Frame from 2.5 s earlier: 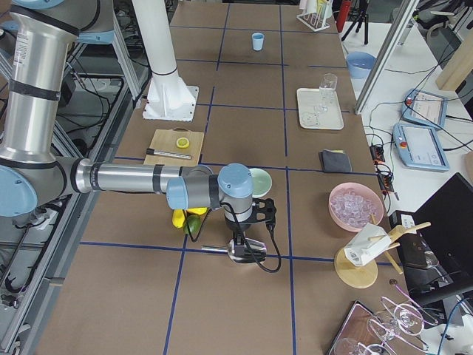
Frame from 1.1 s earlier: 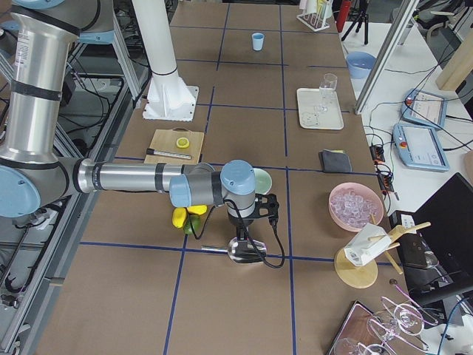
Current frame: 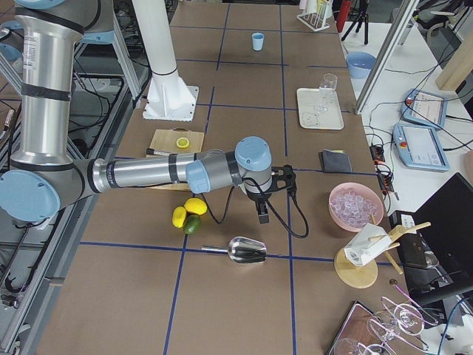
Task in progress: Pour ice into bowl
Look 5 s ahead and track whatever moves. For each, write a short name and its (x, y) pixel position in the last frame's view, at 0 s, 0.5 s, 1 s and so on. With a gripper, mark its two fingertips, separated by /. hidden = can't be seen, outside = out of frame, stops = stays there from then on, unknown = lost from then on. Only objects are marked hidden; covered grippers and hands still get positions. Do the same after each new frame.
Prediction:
light green bowl: hidden (256, 183) (256, 183) (256, 183) (256, 182) (256, 181) (259, 168) (263, 146) (265, 123) (261, 105) (258, 103)
robot's right gripper: (260, 195)/(264, 219) (253, 177)/(259, 198) (251, 179)/(255, 196) (256, 186)/(259, 201) (257, 190)/(259, 196) (258, 190)/(259, 194) (260, 187)/(260, 188) (264, 165)/(264, 166) (265, 133)/(265, 134) (259, 111)/(259, 112) (257, 110)/(257, 111)

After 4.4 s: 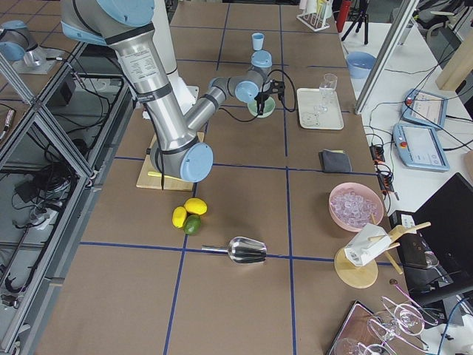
robot's left gripper: outside outside outside outside outside outside (276, 0)/(274, 5) (277, 3)/(272, 6) (274, 6)/(269, 11) (270, 14)/(268, 20) (265, 21)/(264, 28)
robot's right gripper: (260, 114)/(260, 114) (257, 110)/(257, 110) (256, 109)/(256, 111) (266, 103)/(265, 112) (289, 116)/(292, 132) (294, 164)/(304, 183) (283, 194)/(295, 215) (280, 198)/(292, 219) (276, 202)/(287, 224) (268, 215)/(273, 239) (263, 218)/(267, 243)

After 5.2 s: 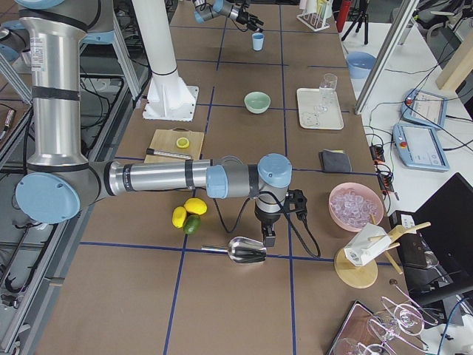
robot's left gripper: (262, 25)/(261, 31) (259, 30)/(258, 37) (258, 33)/(257, 40) (257, 39)/(256, 46) (256, 41)/(256, 49) (256, 41)/(256, 49) (257, 41)/(256, 48) (258, 42)/(257, 48) (259, 40)/(258, 46) (260, 41)/(257, 48) (263, 47)/(260, 55)

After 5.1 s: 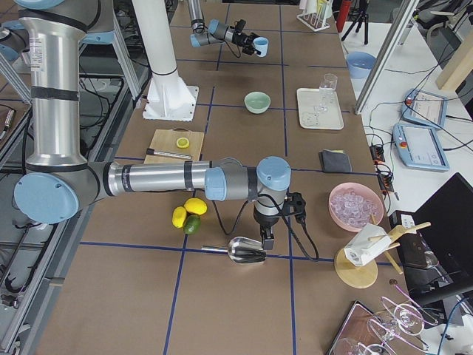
light blue cup: (260, 47) (264, 63) (266, 70) (267, 72) (267, 74) (267, 74) (266, 73) (264, 74) (264, 73) (267, 67) (267, 59)
robot's left gripper: (264, 49)/(260, 57) (268, 63)/(264, 73) (270, 71)/(265, 82) (271, 69)/(266, 80) (272, 69)/(267, 79) (273, 71)/(269, 78) (271, 70)/(268, 75) (268, 71)/(265, 76) (267, 69)/(265, 76) (273, 62)/(269, 73) (273, 61)/(266, 72)
robot's right gripper: (261, 221)/(265, 246) (262, 223)/(264, 248) (261, 225)/(264, 250) (261, 226)/(263, 251) (260, 229)/(262, 255) (260, 232)/(261, 258) (258, 236)/(258, 263) (256, 239)/(256, 266) stops

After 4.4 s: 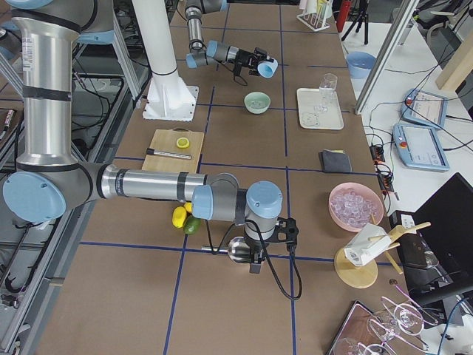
light blue cup: (268, 68) (267, 61) (267, 54) (266, 47) (264, 41) (263, 35) (264, 35) (265, 35) (264, 37) (263, 40) (262, 41)
robot's left gripper: (272, 63)/(268, 73) (274, 62)/(267, 73) (271, 55)/(264, 64) (267, 44)/(263, 51) (265, 36)/(262, 42) (264, 36)/(262, 42) (264, 37)/(262, 42) (265, 36)/(264, 42) (264, 37)/(264, 43) (263, 41)/(262, 46) (262, 41)/(261, 47)

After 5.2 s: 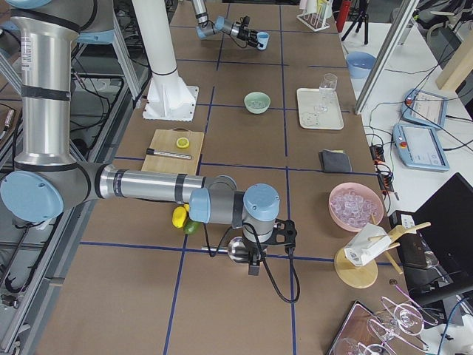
robot's left gripper: (262, 40)/(261, 47) (262, 36)/(261, 43) (264, 30)/(263, 36) (274, 22)/(270, 31) outside/(286, 9) outside outside outside stops
robot's right gripper: (254, 242)/(253, 269) (255, 242)/(254, 269) (256, 241)/(255, 268) (257, 241)/(256, 268) (257, 240)/(256, 267) (263, 232)/(264, 259) (275, 195)/(280, 220) (274, 143)/(281, 163) (263, 109)/(266, 125) (260, 101)/(259, 114) (260, 107)/(259, 119)

